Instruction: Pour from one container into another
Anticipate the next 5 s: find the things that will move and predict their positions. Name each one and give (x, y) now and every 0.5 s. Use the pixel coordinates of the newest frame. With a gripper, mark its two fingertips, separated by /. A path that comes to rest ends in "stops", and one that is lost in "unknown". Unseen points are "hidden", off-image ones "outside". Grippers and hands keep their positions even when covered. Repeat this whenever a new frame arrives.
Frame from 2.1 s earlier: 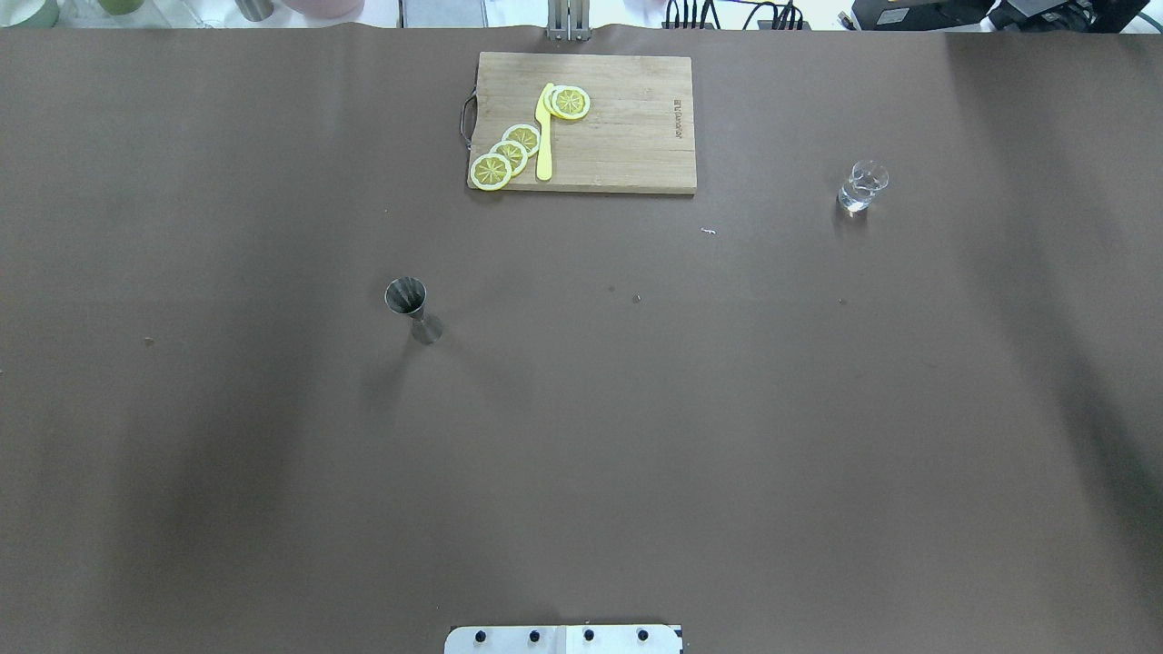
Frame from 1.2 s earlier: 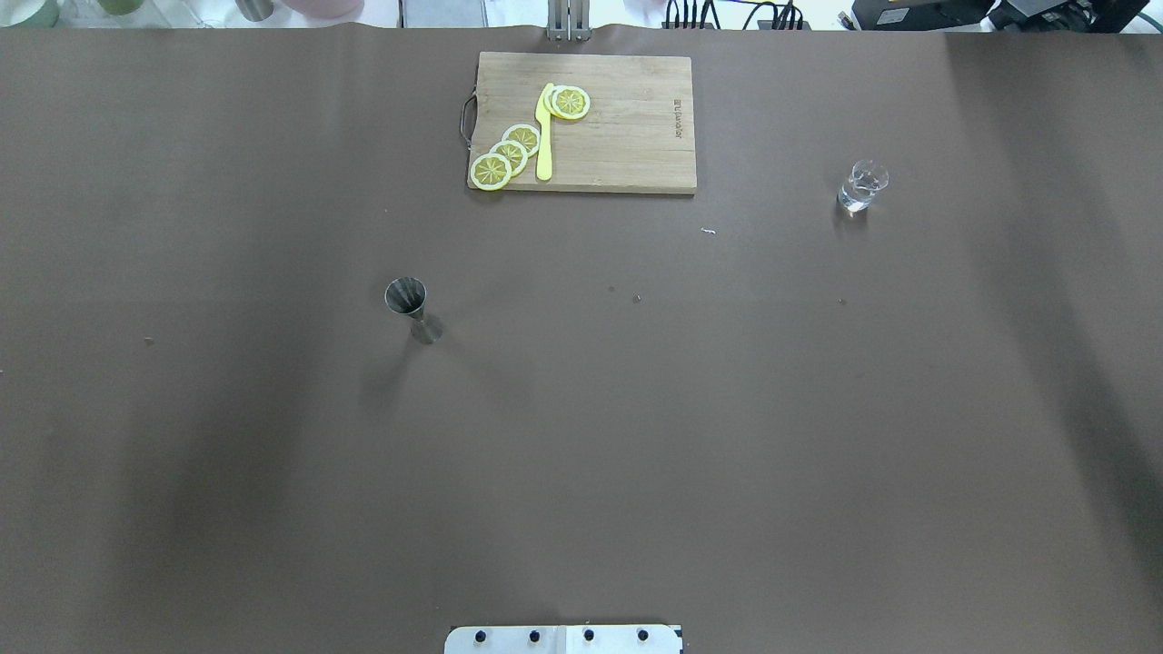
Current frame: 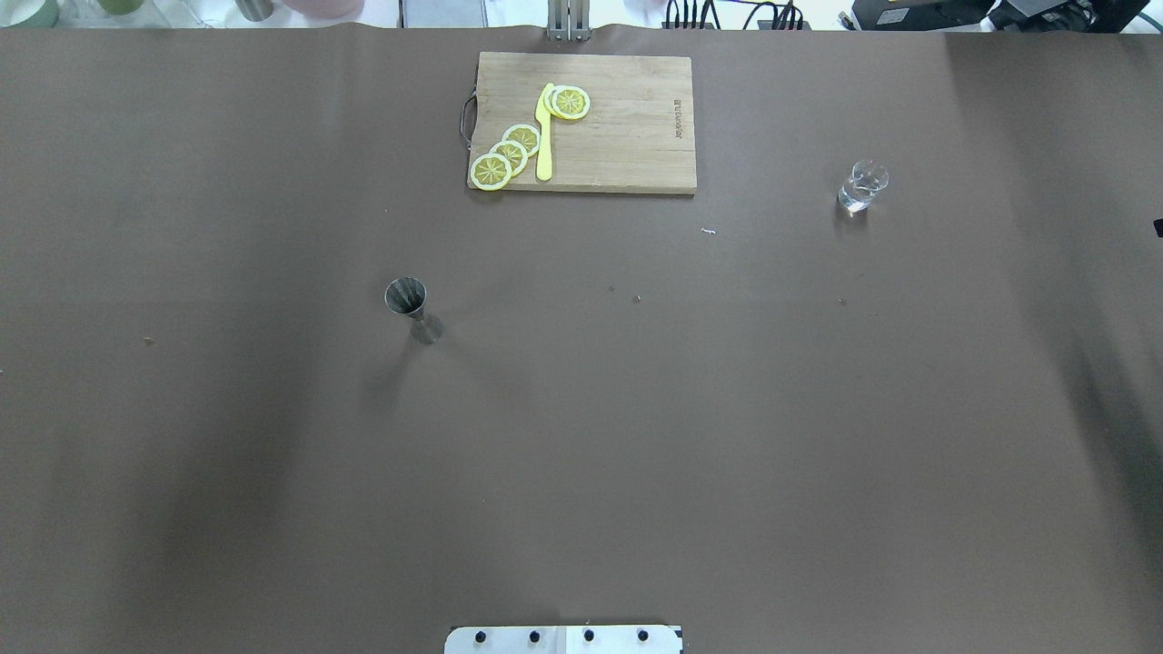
robot's left gripper: outside outside outside outside outside (95, 192)/(138, 237) (157, 264)/(203, 306) (166, 301)/(220, 332) (169, 332)/(225, 354) (224, 329)/(284, 352) (290, 324)/(352, 349)
robot's right gripper: (1161, 230)/outside (1116, 218)/outside (1084, 221)/(1136, 195) (1010, 198)/(1063, 184) (984, 212)/(1033, 209) (989, 231)/(1037, 231) (991, 241)/(1040, 239) (996, 267)/(1044, 262) (1002, 271)/(1051, 269) (1024, 290)/(1075, 273) (1058, 318)/(1107, 282)

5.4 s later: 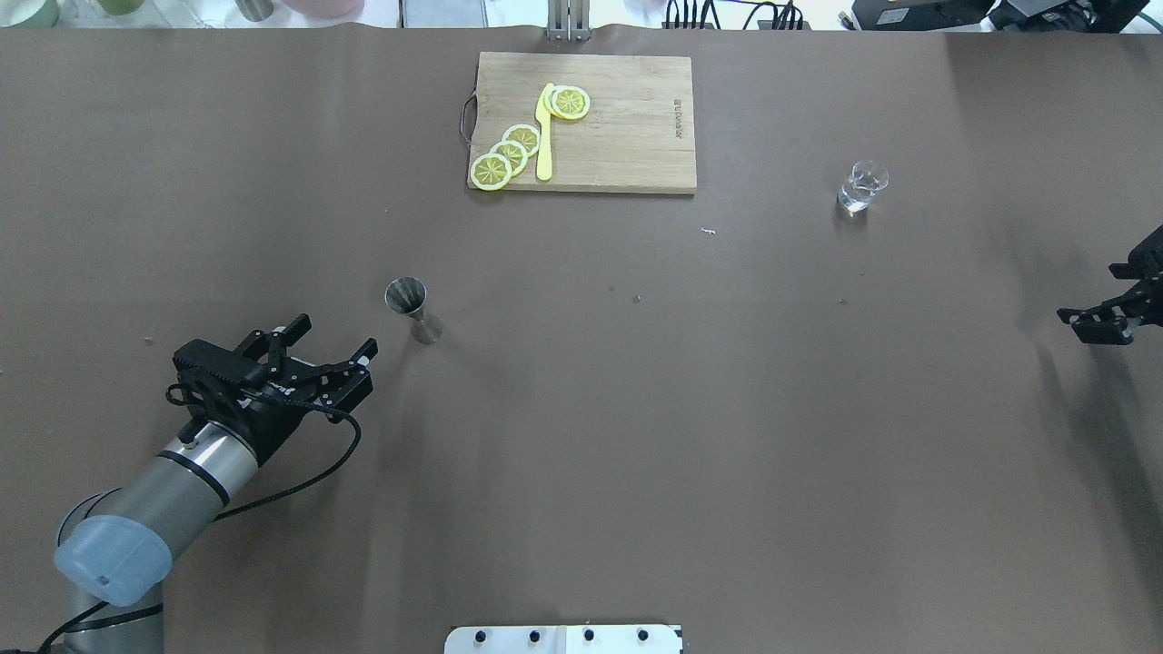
robot's left gripper: (312, 319)/(374, 343) (337, 319)/(398, 341) (363, 318)/(423, 340) (374, 317)/(433, 339) (380, 314)/(440, 334) (388, 305)/(447, 325) (385, 297)/(445, 316) (390, 294)/(449, 311) stops
robot's right gripper: (1066, 314)/(1114, 273) (1055, 264)/(1110, 237) (1066, 209)/(1123, 193) (1057, 189)/(1115, 171) (1039, 176)/(1096, 153) (1047, 169)/(1105, 141) (1051, 143)/(1114, 107) (1051, 145)/(1115, 104) (1030, 181)/(1092, 137) (993, 177)/(1059, 147) (1003, 194)/(1063, 174)

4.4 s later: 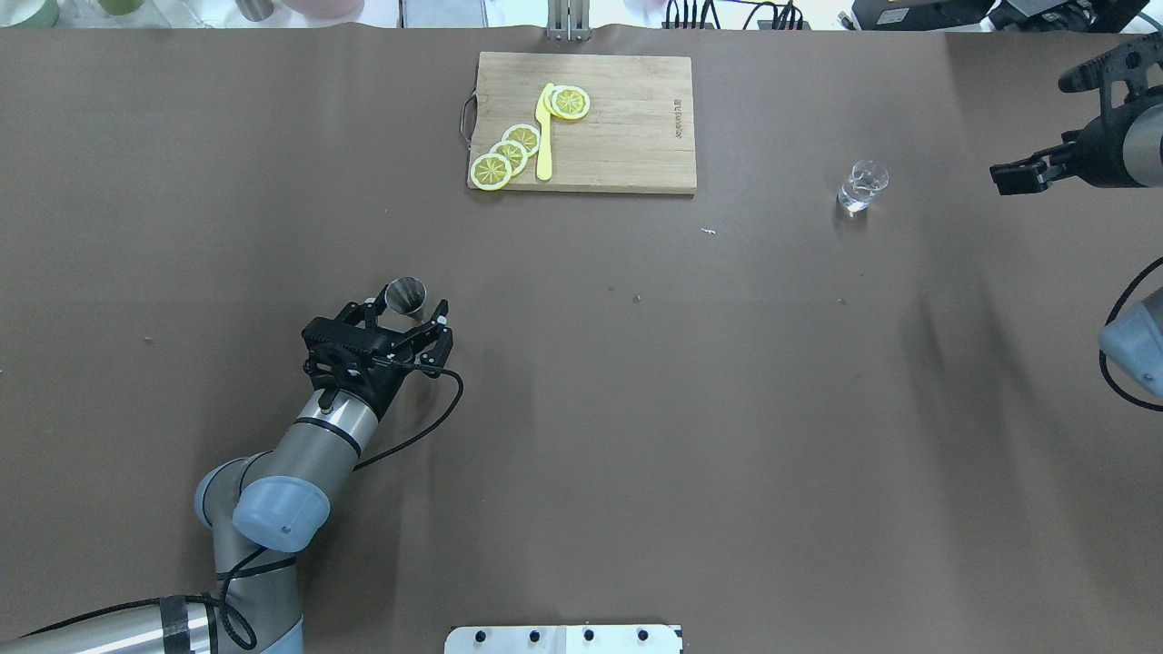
steel jigger: (413, 309) (413, 309) (413, 309) (413, 309) (413, 309) (413, 306) (413, 301) (419, 297) (445, 286) (475, 280) (505, 278)
robot's left gripper: (394, 290)/(445, 304) (396, 291)/(445, 304) (401, 293)/(445, 306) (403, 296)/(443, 308) (409, 302)/(444, 312) (411, 301)/(445, 311) (421, 300)/(435, 304) (425, 294)/(439, 299) (450, 284)/(464, 291) (481, 276)/(494, 284) (508, 282)/(520, 293)
robot's right gripper: (996, 176)/(1062, 145) (1001, 191)/(1063, 171) (1000, 207)/(1051, 197) (983, 201)/(1026, 201) (977, 201)/(1019, 204) (927, 221)/(975, 208) (904, 229)/(956, 211) (916, 203)/(968, 187) (890, 206)/(940, 191) (875, 221)/(924, 205) (864, 215)/(912, 200)

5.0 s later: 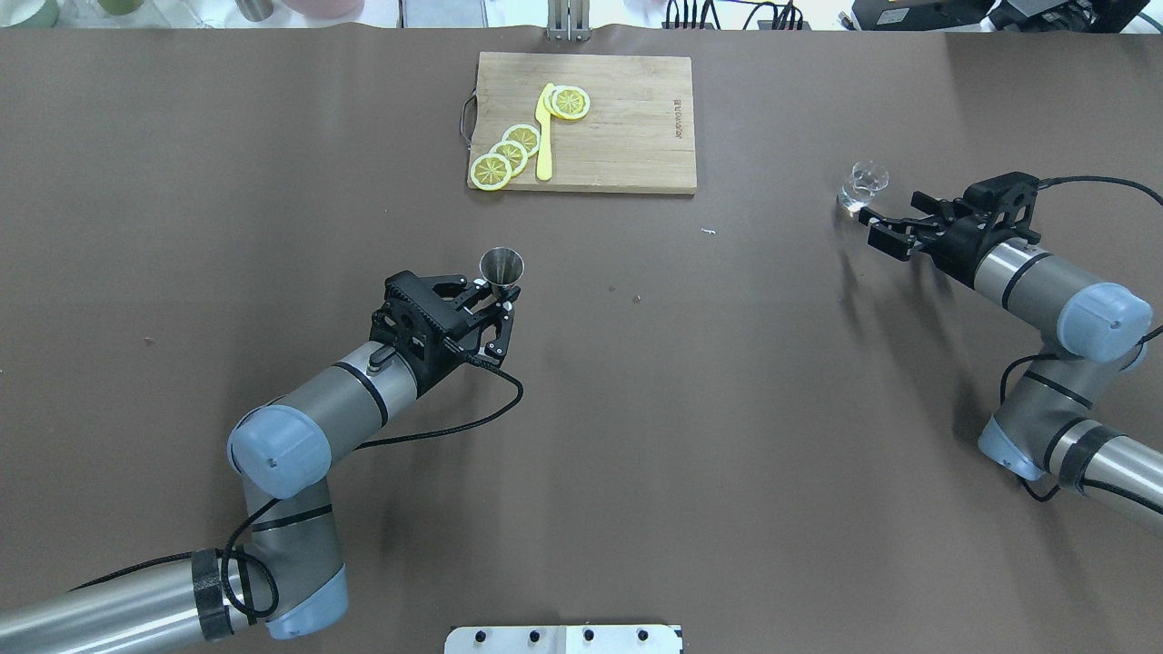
steel jigger: (503, 278) (549, 298) (556, 306) (547, 298) (545, 292) stops
small clear glass measuring cup: (861, 187) (861, 187) (861, 187) (861, 187) (865, 186) (867, 174) (865, 165) (852, 162) (827, 163) (805, 170) (793, 186)
robot's left gripper: (507, 282)/(519, 292) (549, 301)/(556, 315) (558, 312)/(561, 329) (545, 304)/(546, 320) (543, 298)/(545, 314) stops
robot's right gripper: (864, 215)/(912, 200) (858, 199)/(906, 184) (847, 194)/(895, 180) (844, 195)/(888, 182) (850, 193)/(876, 185) (850, 184)/(876, 177) (854, 171)/(880, 163) (838, 176)/(866, 165) (810, 181)/(840, 168) (789, 183)/(822, 168) (782, 200)/(818, 184)

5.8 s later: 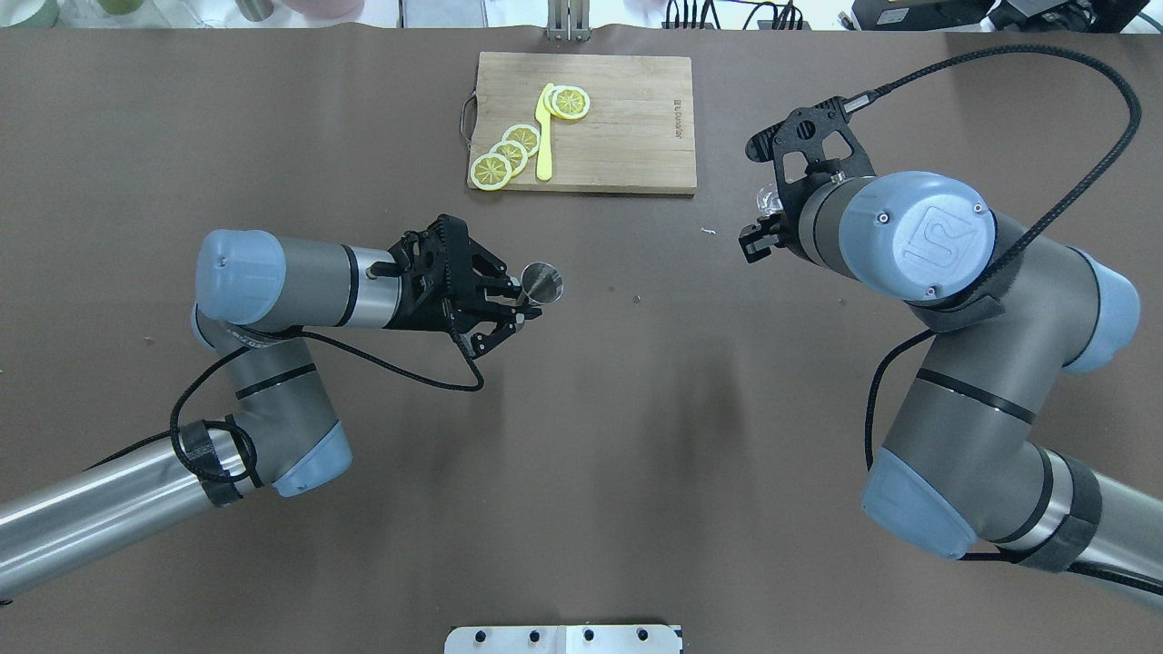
steel jigger: (540, 291) (540, 292) (540, 292) (549, 281) (563, 280) hidden hidden hidden hidden hidden hidden
small clear glass measuring cup: (772, 213) hidden hidden (676, 270) (676, 266) (676, 277) (676, 287) (676, 296) (672, 294) stops
robot's left gripper: (536, 298)/(539, 313) (536, 300)/(538, 316) (536, 298)/(538, 313) (544, 286)/(547, 302) (560, 286)/(563, 302) (570, 299)/(573, 315) (597, 323)/(600, 339) (597, 323)/(600, 339) (604, 321)/(608, 337) (615, 318)/(618, 333) (623, 314)/(626, 330)
robot's right gripper: (766, 228)/(804, 210) (754, 227)/(795, 209) (715, 257)/(755, 236) (688, 294)/(724, 267) (672, 295)/(706, 265) (670, 304)/(702, 272) (660, 315)/(689, 283) (676, 326)/(705, 293) (674, 326)/(702, 292) (667, 316)/(696, 283) (669, 317)/(698, 283)

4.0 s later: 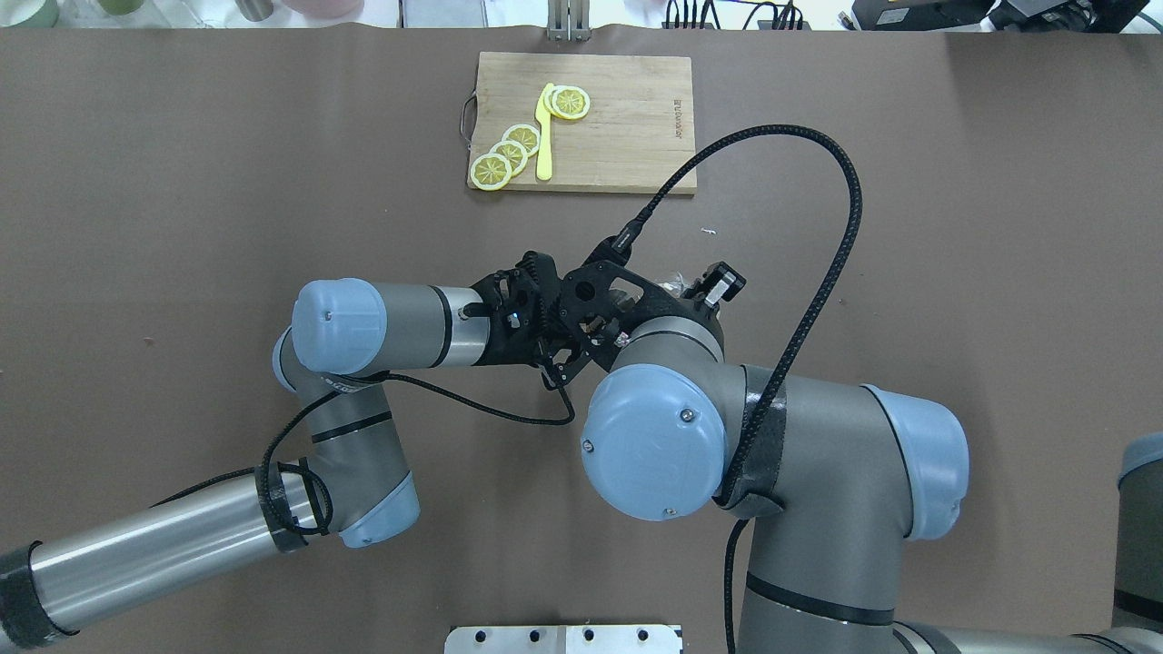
steel jigger: hidden hidden hidden hidden hidden hidden hidden (619, 292) (556, 282) (473, 280) (378, 286)
small clear glass measuring cup: (672, 294) (670, 291) (668, 287) (670, 285) (675, 284) (682, 270) (701, 245) hidden (753, 211) (810, 195) (867, 200)
robot's left gripper: (605, 321)/(608, 337) (615, 318)/(618, 333) (623, 314)/(627, 329) (630, 309)/(634, 325) (631, 308)/(635, 325) (631, 308)/(634, 324) (630, 308)/(633, 324) (614, 300)/(618, 316) (554, 285)/(558, 301) (475, 285)/(479, 301) (390, 289)/(395, 304)
robot's right gripper: (673, 325)/(702, 292) (667, 316)/(696, 283) (669, 317)/(698, 283) (672, 318)/(700, 284) (678, 318)/(705, 283) (676, 303)/(706, 269) (672, 281)/(707, 251) (709, 249)/(746, 224) (750, 224)/(786, 205) (797, 205)/(829, 191) (854, 216)/(884, 204)

